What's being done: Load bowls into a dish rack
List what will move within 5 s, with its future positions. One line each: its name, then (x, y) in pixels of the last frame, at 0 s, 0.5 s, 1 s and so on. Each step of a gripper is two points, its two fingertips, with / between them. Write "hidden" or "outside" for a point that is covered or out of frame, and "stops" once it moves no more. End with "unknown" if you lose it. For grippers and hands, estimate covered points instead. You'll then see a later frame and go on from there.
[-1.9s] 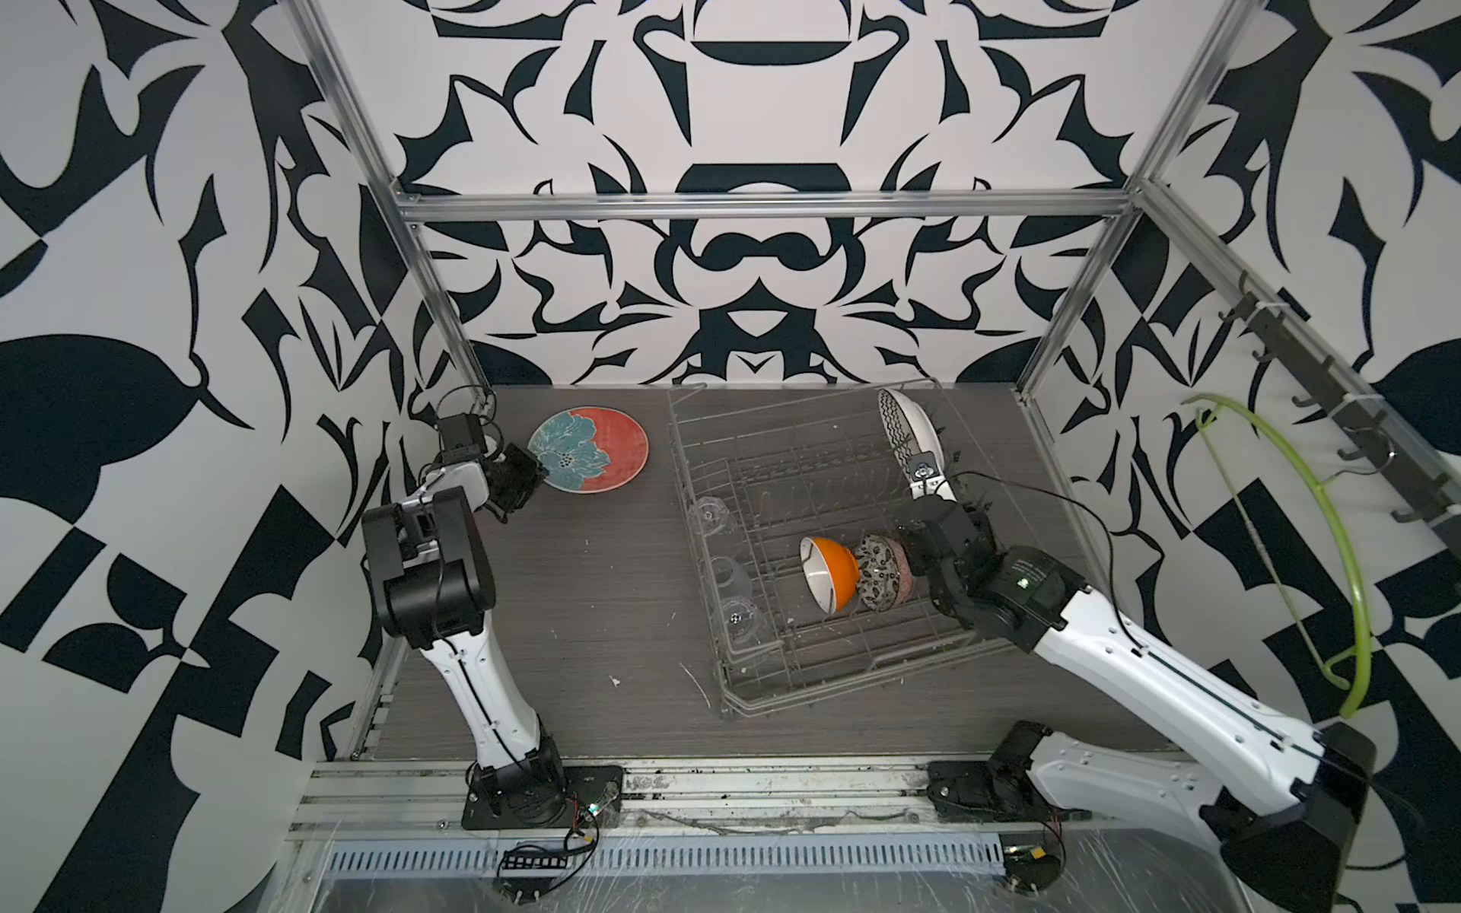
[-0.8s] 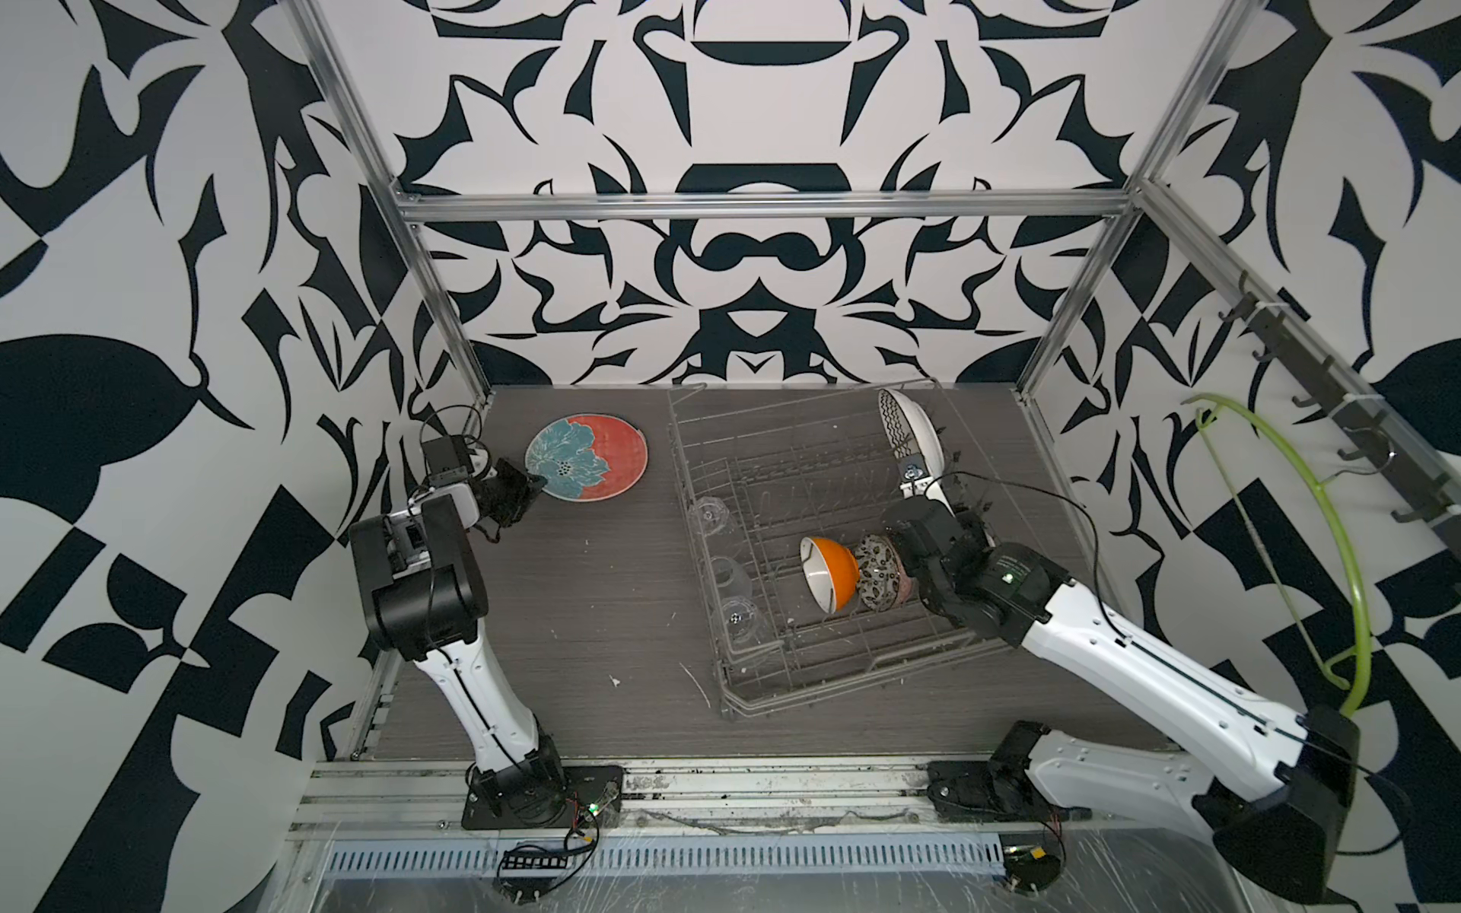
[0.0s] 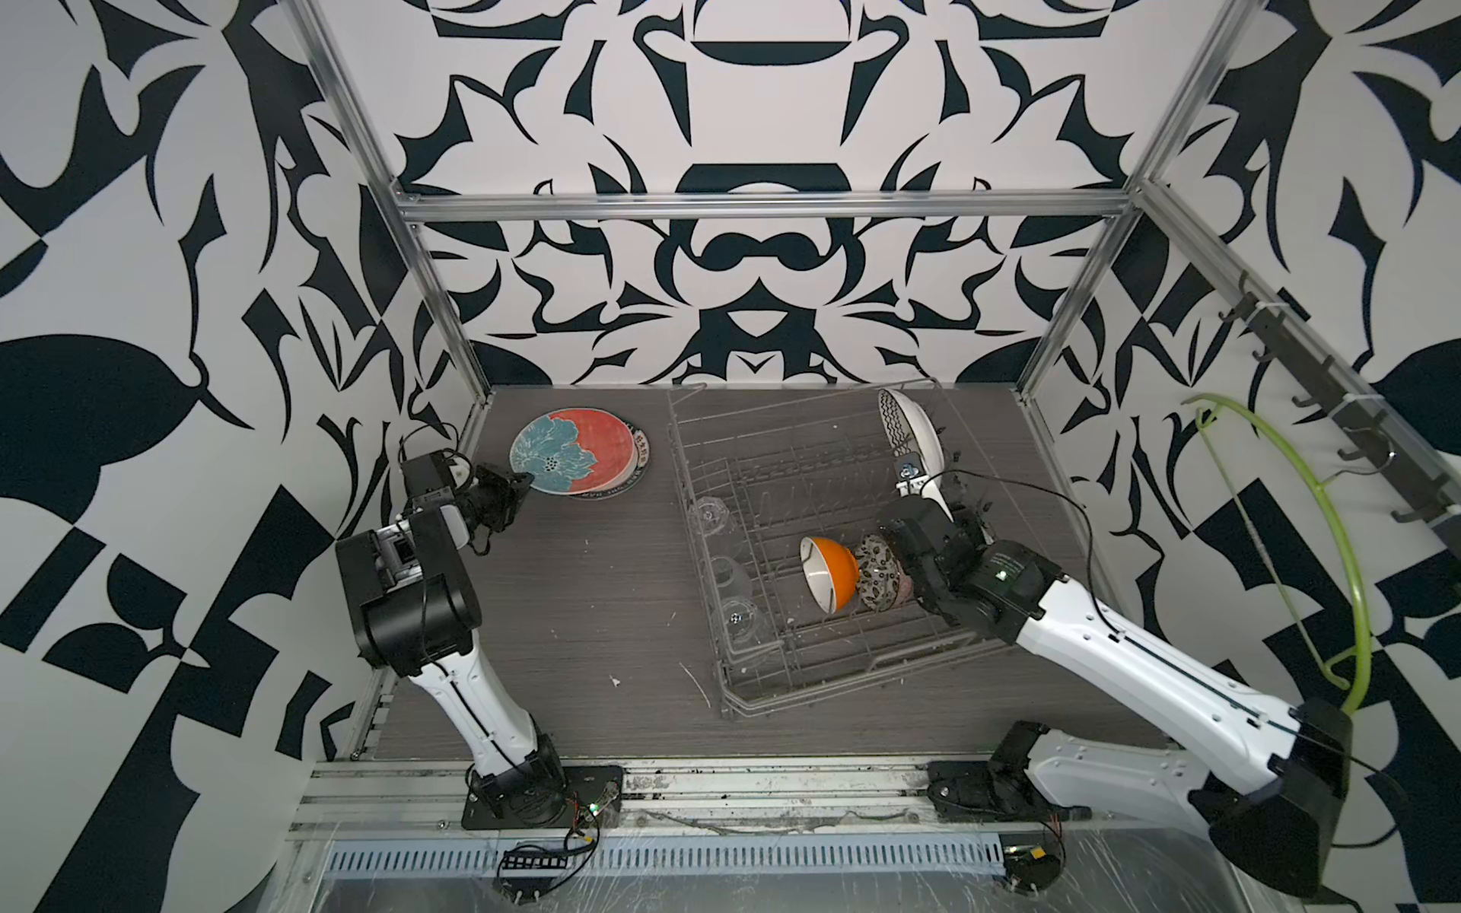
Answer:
red plate with teal flower: (573, 452) (566, 422) (581, 400) (629, 390) (679, 382) (747, 404) (771, 406) (780, 404) (789, 421) (817, 429) (841, 420)
robot's left gripper: (530, 478)/(531, 474) (521, 453)/(521, 450) (521, 430)/(522, 426) (544, 400)/(545, 396) (622, 406)/(623, 403) (687, 421)/(688, 418) (707, 422)/(709, 419) (715, 422)/(716, 420) (697, 441)/(708, 430) (648, 464)/(666, 452) (646, 503)/(664, 492)
robot's right gripper: (911, 513)/(939, 507) (911, 513)/(939, 507) (910, 513)/(938, 507) (910, 513)/(938, 506) (883, 477)/(922, 473) (852, 421)/(873, 429) (826, 400)/(835, 410) (820, 404)/(821, 406) (817, 408)/(819, 410) (853, 421)/(857, 422) (836, 382)/(842, 380)

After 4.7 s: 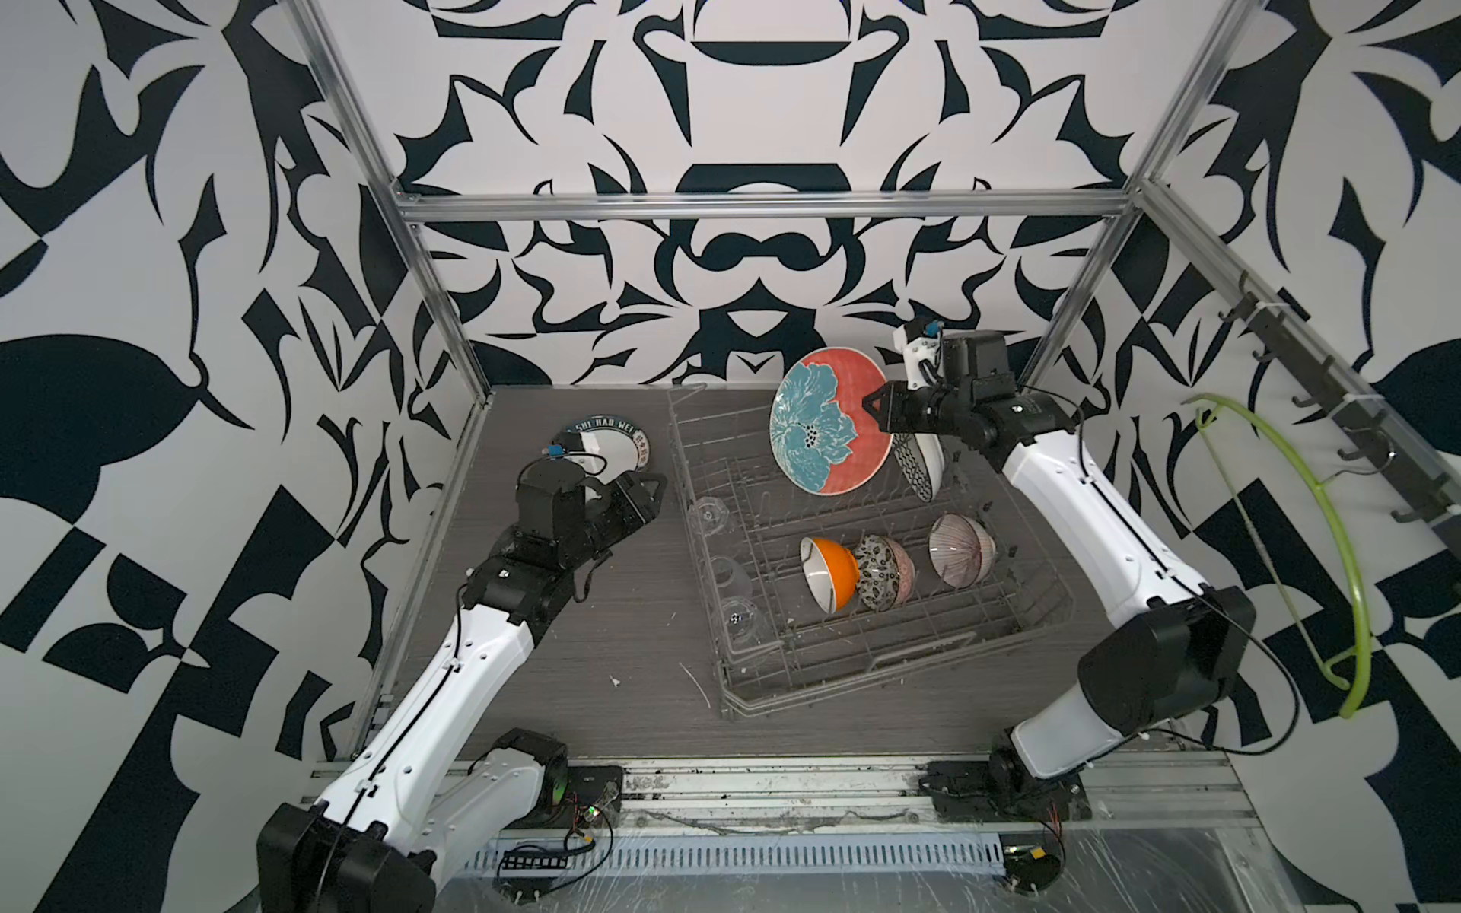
robot's right gripper: (861, 397)/(866, 397) (819, 396)/(825, 393) (861, 388)/(868, 385) (859, 392)/(866, 389) stops

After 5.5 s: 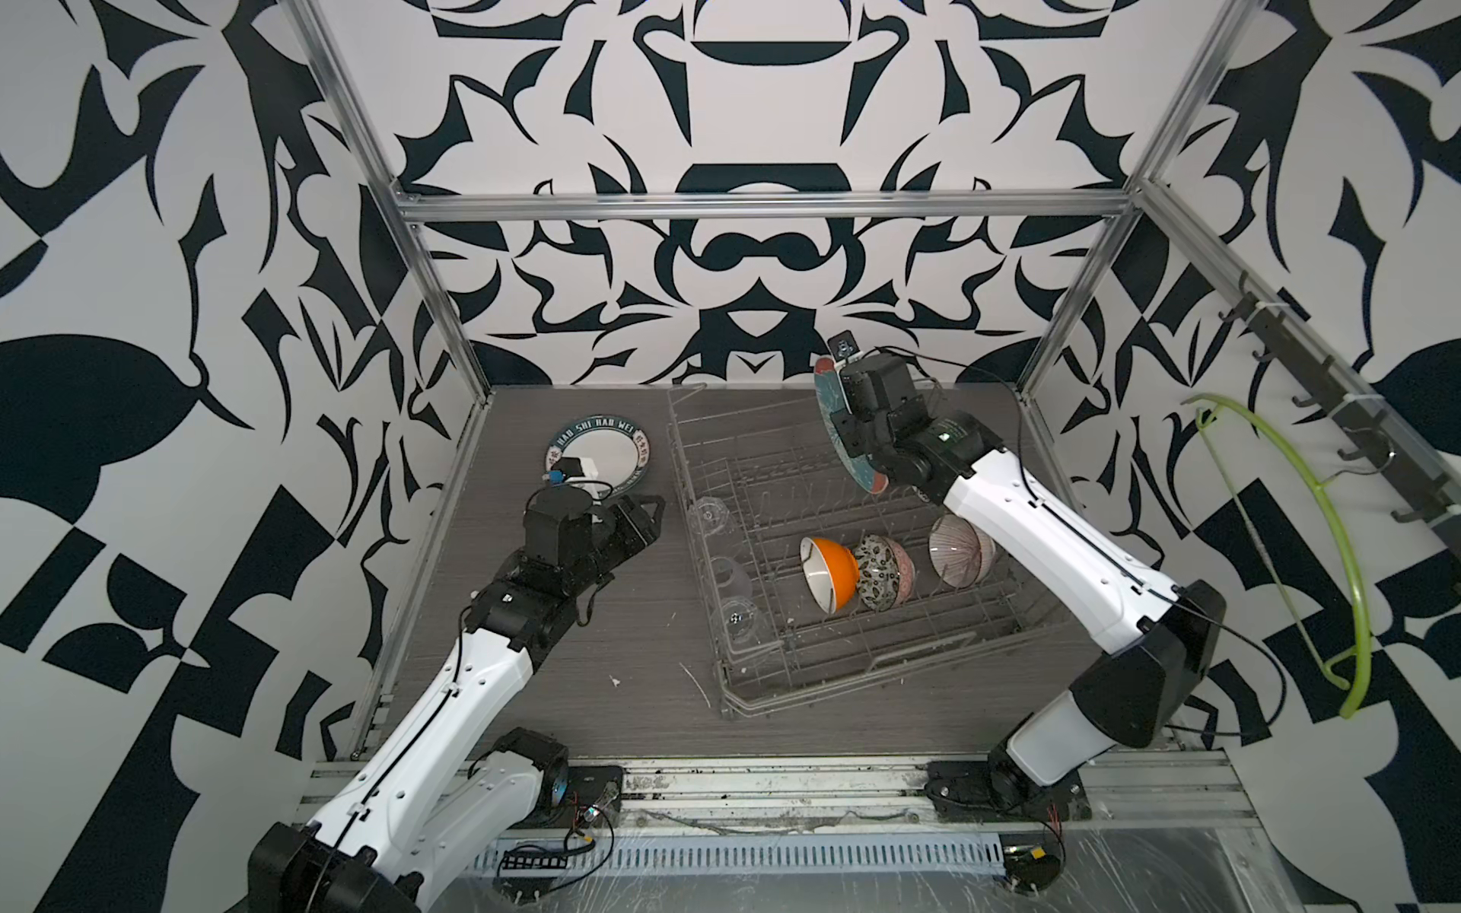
red plate with teal flower: (851, 425) (849, 429) (842, 447) stops
robot's left gripper: (643, 514)/(663, 501) (643, 517)/(663, 504) (642, 518)/(663, 504) (642, 518)/(663, 504) (641, 518)/(663, 504) (638, 518)/(661, 503) (562, 529)/(580, 503) (562, 522)/(573, 498) (563, 504)/(573, 482) (566, 503)/(575, 482) (569, 486)/(575, 471)
robot's right gripper: (859, 396)/(866, 393) (853, 401)/(859, 398) (845, 419)/(851, 417) (835, 432)/(840, 429) (825, 433)/(856, 422) (863, 401)/(905, 394) (808, 537)/(836, 521) (839, 563)/(868, 547) stops

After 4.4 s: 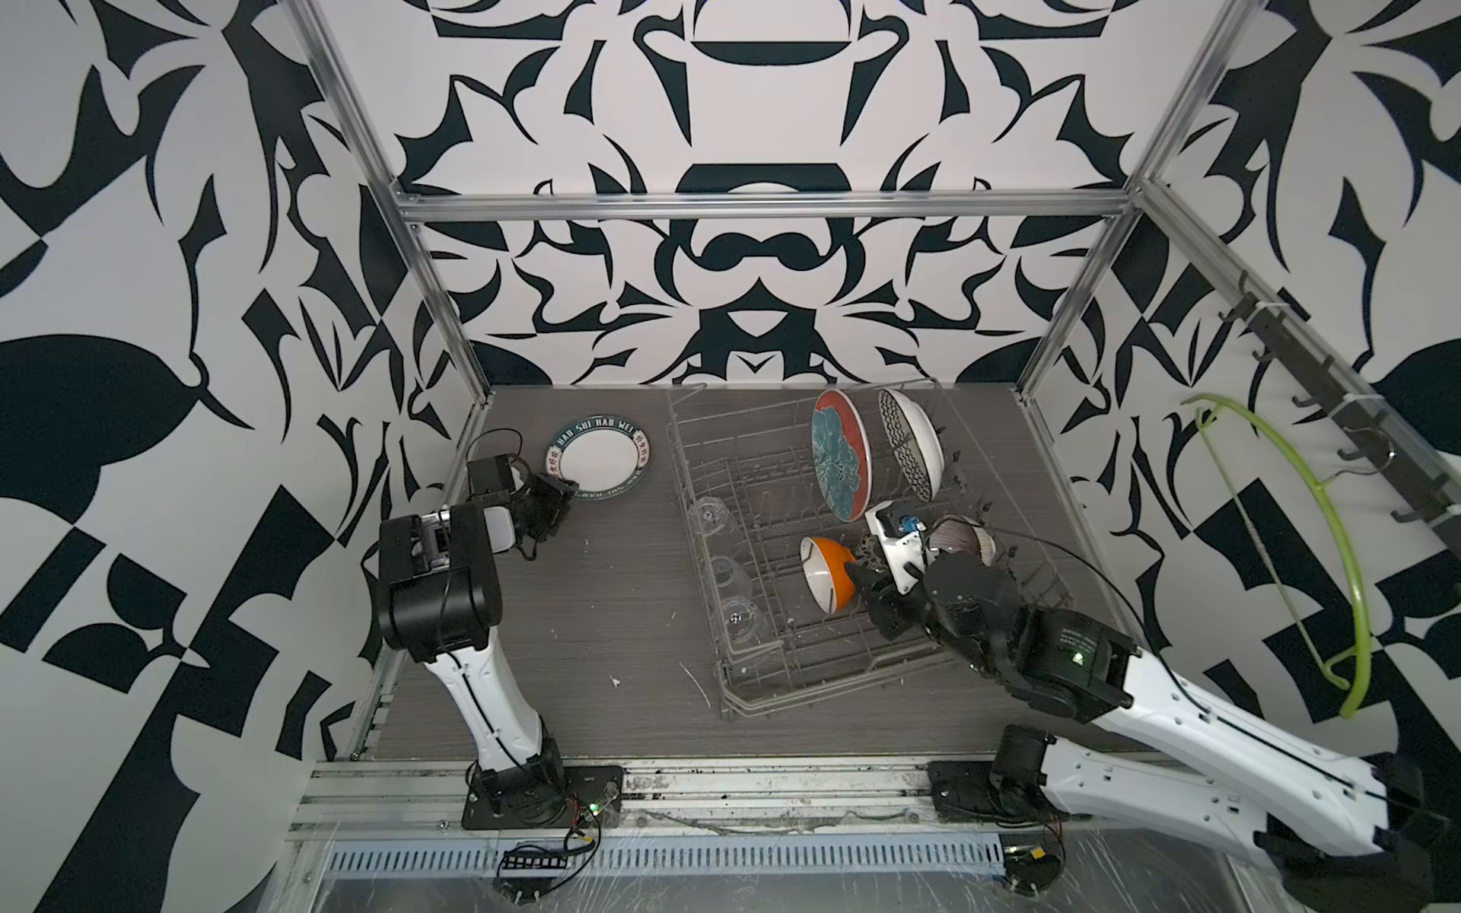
white plate with green lettered rim: (598, 456) (601, 454) (604, 451) (594, 416) (595, 381) (669, 420) (737, 443) (756, 441) (762, 441) stops
robot's left gripper: (566, 505)/(575, 484) (569, 488)/(575, 472) (573, 479)/(574, 477) (571, 477)/(572, 475) (537, 405)/(539, 403) (618, 458)/(619, 456) (681, 473)/(682, 472) (697, 471)/(699, 470) (708, 472)/(709, 471) (710, 466)/(711, 466) (701, 479)/(709, 474)
robot's right gripper: (837, 565)/(864, 549) (840, 564)/(866, 549) (842, 565)/(868, 550) (841, 572)/(869, 555) (813, 563)/(849, 539) (778, 531)/(813, 487) (781, 497)/(821, 462) (813, 453)/(850, 434) (796, 448)/(813, 438) (807, 432)/(811, 431) (819, 430)/(821, 429)

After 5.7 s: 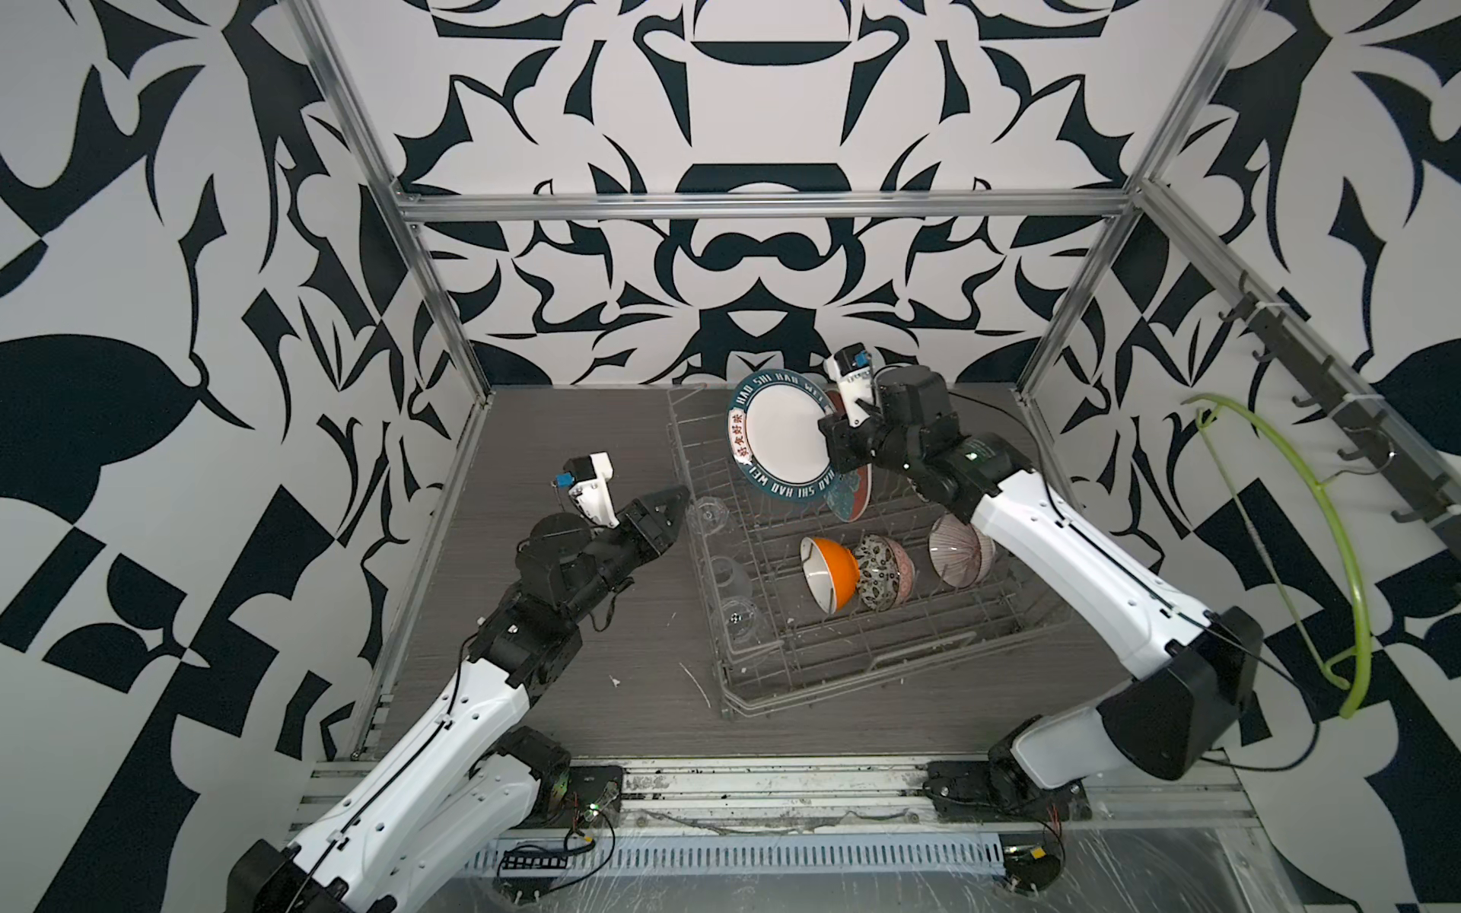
white plate with green lettered rim: (785, 434) (790, 434) (806, 436) (799, 447) (797, 459) stops
robot's right gripper: (814, 419)/(817, 418) (814, 419)/(818, 418) (823, 423)/(827, 423) (814, 436)/(817, 435) (808, 449)/(811, 448) (799, 466)/(802, 465) (788, 473)/(817, 466) (817, 469)/(849, 465) (906, 480)/(937, 481) (958, 490)/(989, 494) (958, 494)/(988, 497)

